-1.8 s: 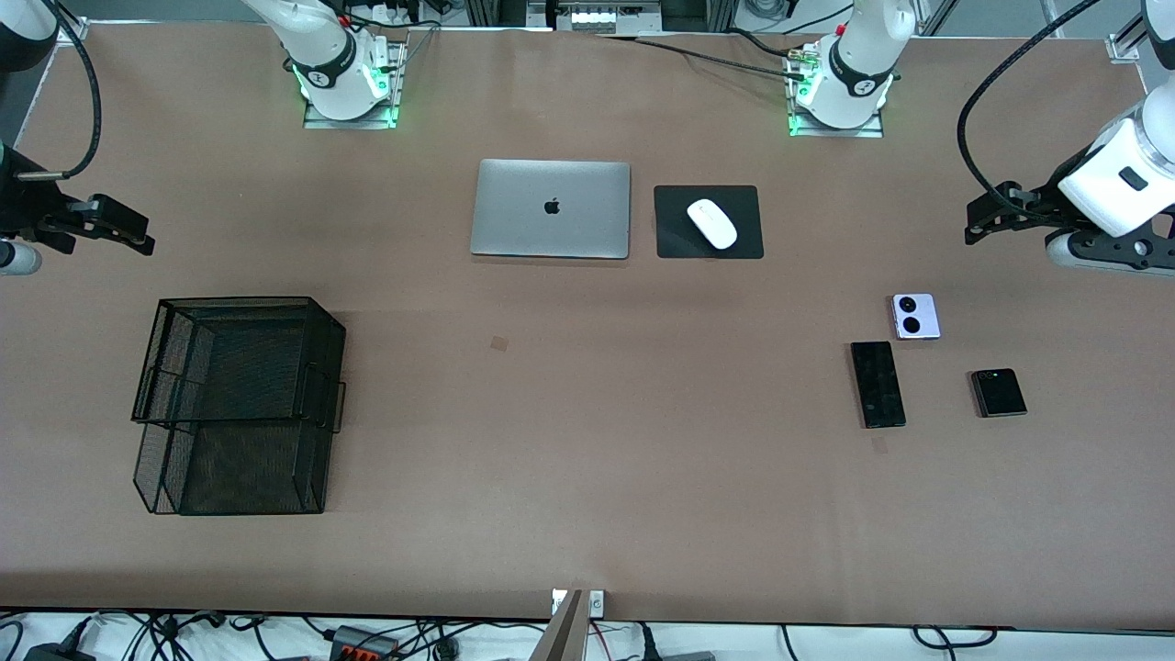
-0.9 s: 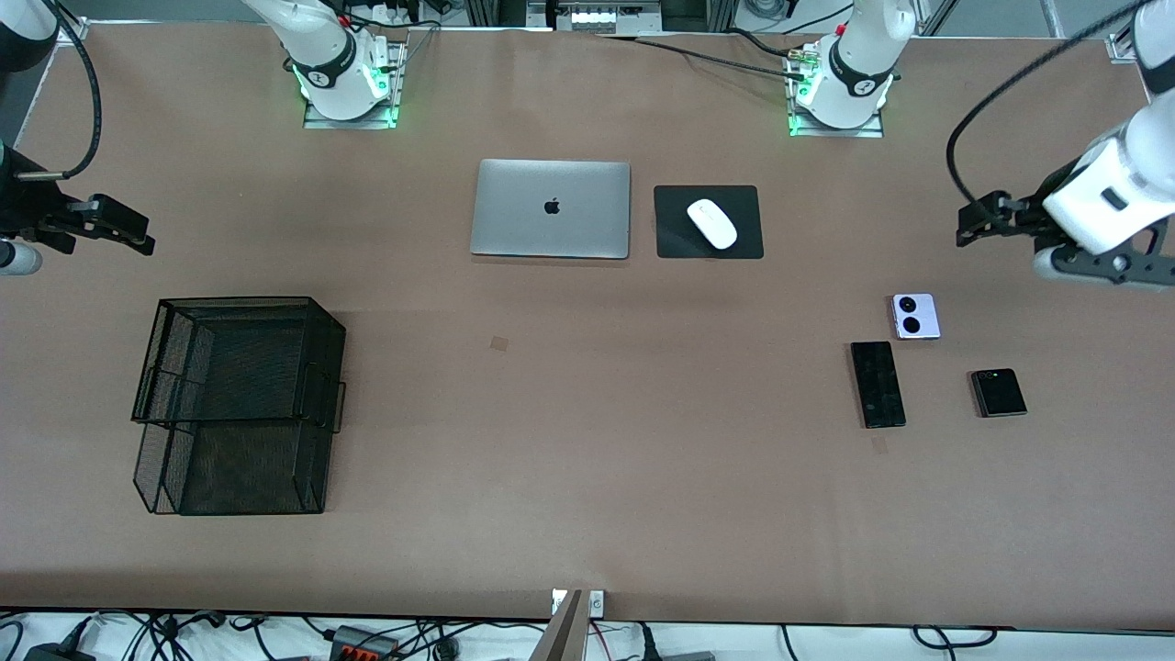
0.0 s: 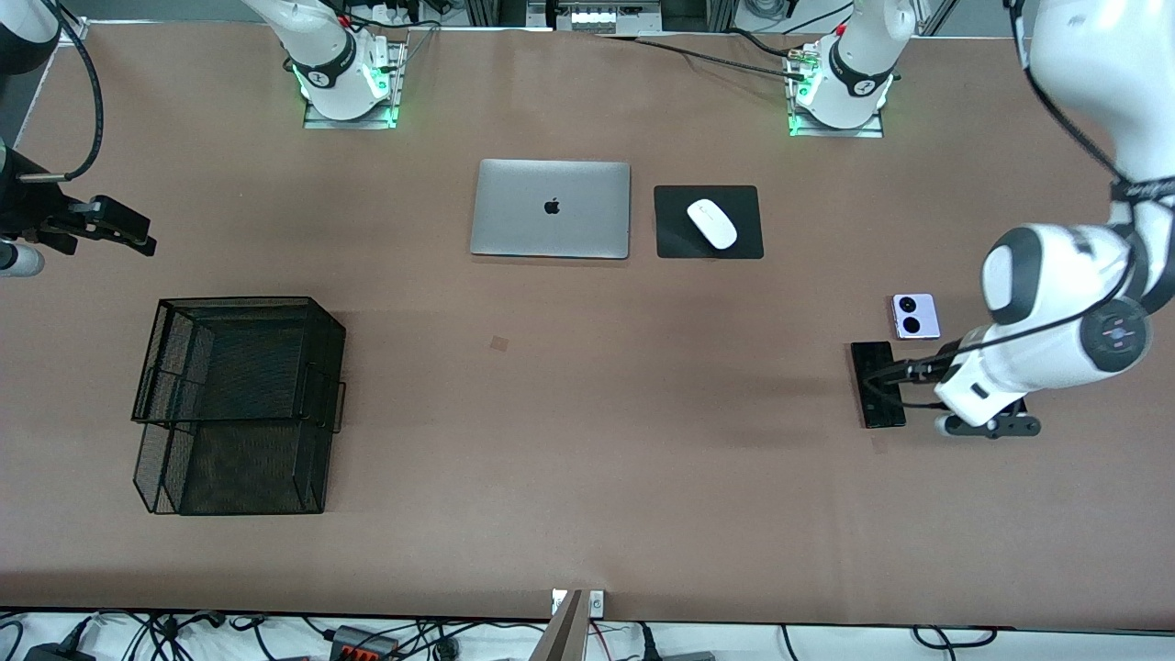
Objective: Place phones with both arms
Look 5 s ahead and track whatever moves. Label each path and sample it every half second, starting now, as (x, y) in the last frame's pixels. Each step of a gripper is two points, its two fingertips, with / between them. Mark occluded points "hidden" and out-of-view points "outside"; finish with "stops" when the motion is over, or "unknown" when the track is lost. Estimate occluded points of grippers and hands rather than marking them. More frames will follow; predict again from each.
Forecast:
long black smartphone: (878, 384) (878, 384) (878, 384) (878, 384) (864, 384) (764, 367) (648, 347) (573, 334) stops
robot's left gripper: (887, 377)/(941, 378) (870, 397)/(920, 397) (856, 390)/(903, 391) (856, 391)/(895, 391) (848, 391)/(887, 393) (752, 376)/(792, 386) (595, 334)/(635, 344) (550, 330)/(586, 338) (547, 334)/(592, 344) (605, 344)/(655, 349) (776, 366)/(832, 366)
robot's right gripper: (77, 249)/(150, 250) (78, 249)/(150, 250) (78, 249)/(150, 250) (80, 250)/(152, 251) (81, 251)/(153, 252) (82, 251)/(153, 252) (88, 255)/(159, 255) (102, 264)/(172, 261) (124, 271)/(191, 267) (179, 281)/(243, 269) (287, 327)/(344, 309)

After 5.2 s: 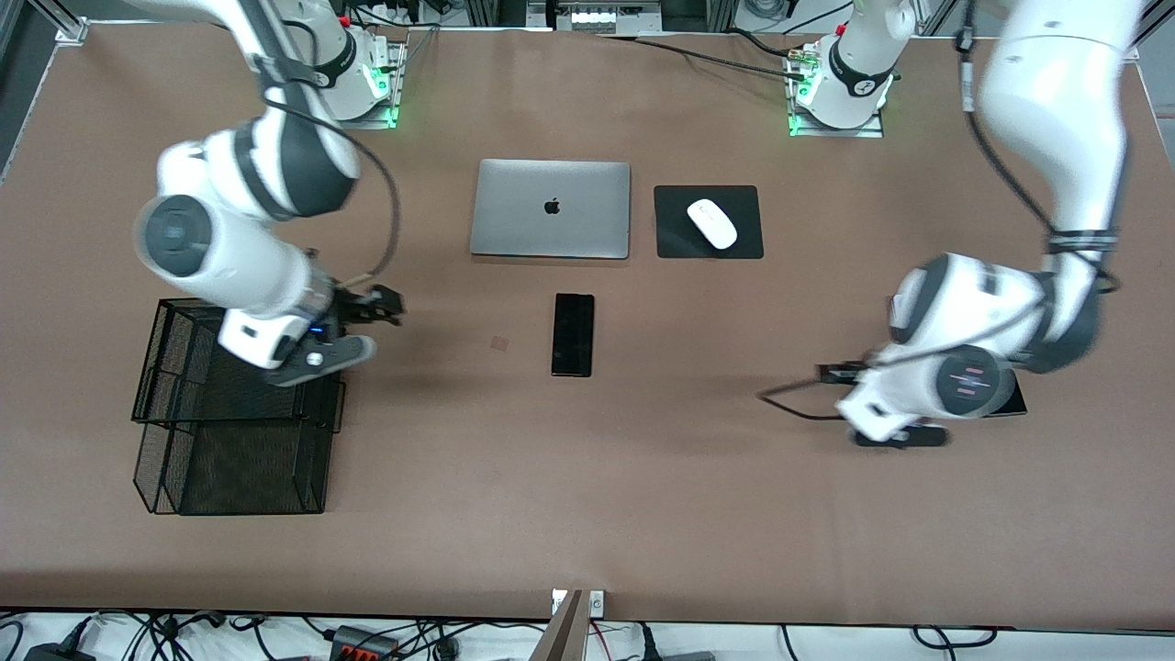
long black smartphone: (573, 334) (573, 334) (573, 334) (573, 334) (573, 334) (573, 334) (573, 334) (564, 338) (499, 355) (362, 350) (276, 346)
lavender folded flip phone: hidden (916, 316) (916, 316) (916, 316) (916, 316) (916, 316) (916, 316) (917, 316) (912, 320) (833, 325) (689, 329)
robot's left gripper: (826, 371)/(882, 370) (900, 354)/(952, 350) (905, 333)/(953, 331) (887, 320)/(933, 319) (893, 318)/(939, 319) (892, 316)/(938, 317) (888, 318)/(930, 318) (894, 316)/(934, 320) (897, 322)/(939, 328) (815, 325)/(859, 337) (663, 335)/(705, 345)
robot's right gripper: (335, 339)/(390, 321) (439, 342)/(493, 334) (506, 333)/(555, 336) (535, 333)/(583, 335) (552, 337)/(599, 338) (549, 339)/(596, 340) (552, 336)/(598, 336) (548, 337)/(585, 336) (477, 353)/(520, 360) (330, 350)/(379, 357) (234, 336)/(284, 337)

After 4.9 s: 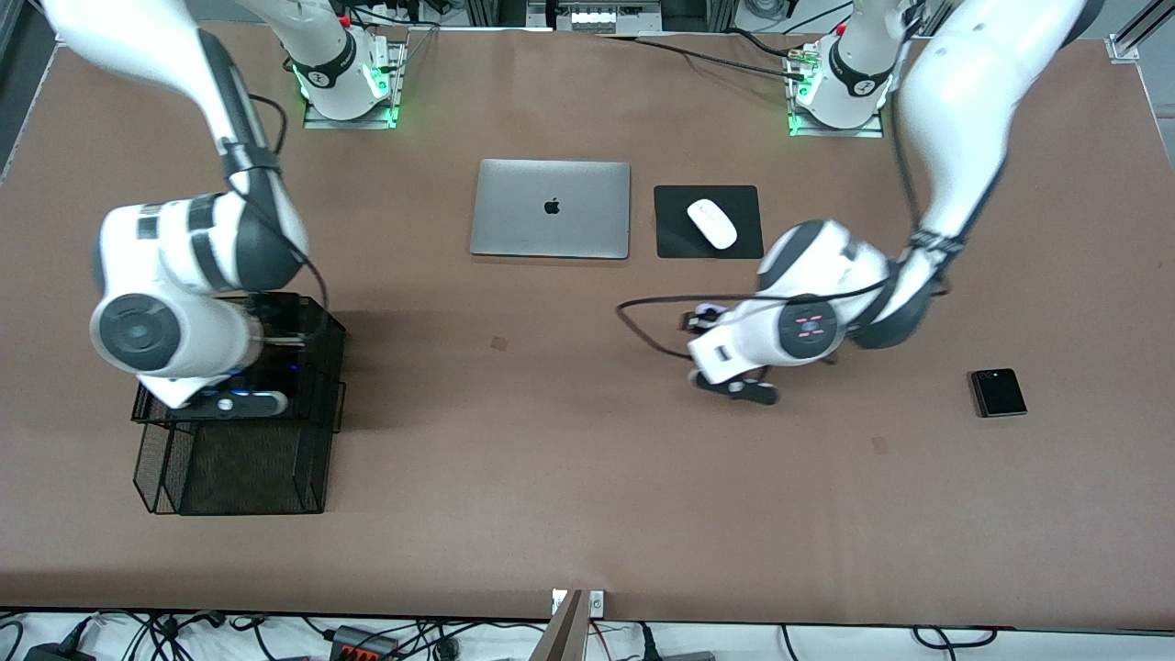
lavender folded flip phone: (711, 327) (600, 338) stops
robot's left gripper: (688, 328)/(731, 339) (579, 342)/(618, 348) (562, 326)/(601, 333) (569, 331)/(614, 338) (691, 354)/(744, 357) (895, 389)/(950, 380) (982, 393)/(1037, 390) (985, 393)/(1036, 392) (979, 396)/(1029, 395) (973, 395)/(1021, 394) (975, 394)/(1015, 394)
robot's right gripper: (246, 342)/(296, 343) (232, 322)/(280, 323) (236, 342)/(282, 342) (232, 350)/(288, 350) (244, 362)/(303, 359) (397, 363)/(453, 348) (509, 354)/(559, 334) (546, 346)/(593, 332) (565, 344)/(611, 333) stops

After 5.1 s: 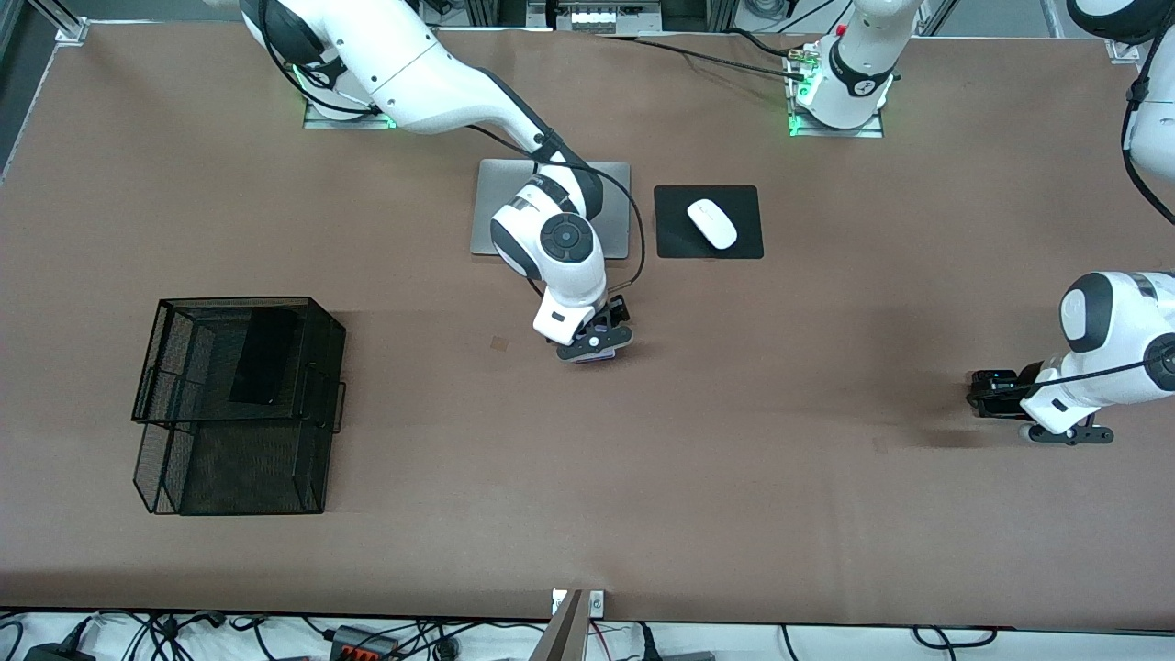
lavender folded flip phone: (591, 336) (591, 338) (540, 344) (424, 355) (269, 372) (206, 368) (190, 364) (199, 362) stops
black folded flip phone: (999, 391) (988, 386) (933, 372) (815, 355) (652, 351) (598, 349) stops
robot's left gripper: (975, 395)/(1015, 395) (972, 388)/(1014, 391) (929, 371)/(969, 378) (795, 353)/(837, 361) (627, 351)/(667, 357) (570, 343)/(607, 351) (577, 350)/(622, 359) (683, 351)/(737, 362) (834, 348)/(899, 364) (941, 317)/(1012, 338) (992, 284)/(1070, 292)
robot's right gripper: (565, 342)/(610, 329) (569, 341)/(608, 329) (552, 351)/(592, 341) (393, 352)/(446, 354) (237, 366)/(291, 369) (180, 360)/(232, 364) (166, 355)/(216, 356) (162, 373)/(223, 370) (317, 388)/(374, 371) (477, 371)/(529, 366) (543, 348)/(589, 357)

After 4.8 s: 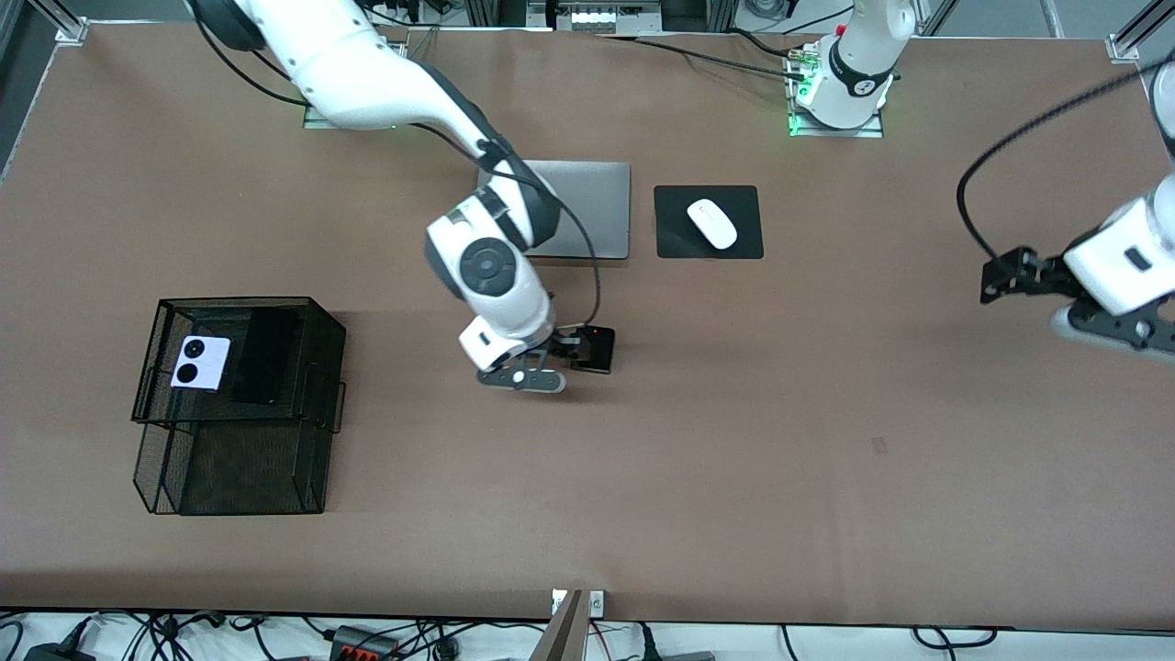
black folded flip phone: (593, 349) (593, 349) (593, 349) (590, 352) (582, 358) (498, 385) (303, 437) (236, 451) (241, 451) stops
robot's left gripper: (985, 297)/(1061, 314) (988, 268)/(1065, 274) (975, 250)/(1048, 255) stops
robot's right gripper: (526, 357)/(575, 361) (556, 340)/(601, 351) (568, 340)/(612, 352) (574, 342)/(619, 354) (570, 346)/(608, 354) (458, 384)/(505, 393) (269, 429)/(321, 434) (185, 458)/(238, 457) (210, 460)/(259, 456) (195, 458)/(253, 456) (123, 416)/(192, 415)

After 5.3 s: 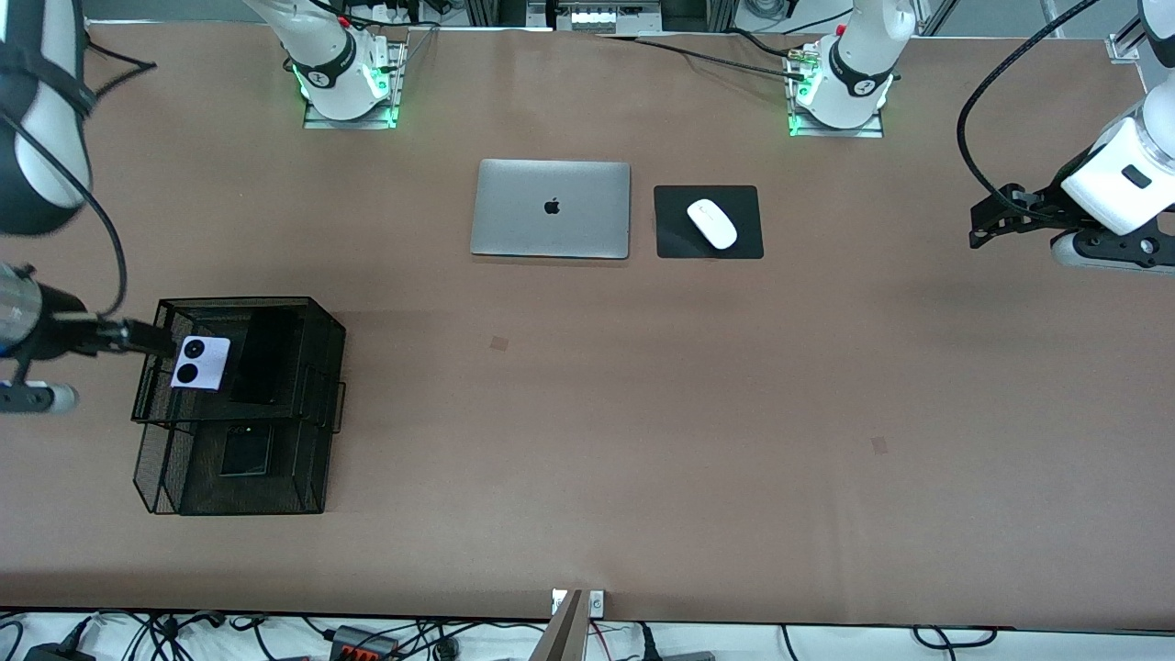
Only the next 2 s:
robot's right gripper: (100, 350)/(171, 352) (66, 305)/(143, 307) (39, 299)/(118, 304) (64, 256)/(140, 260) (68, 239)/(144, 242)

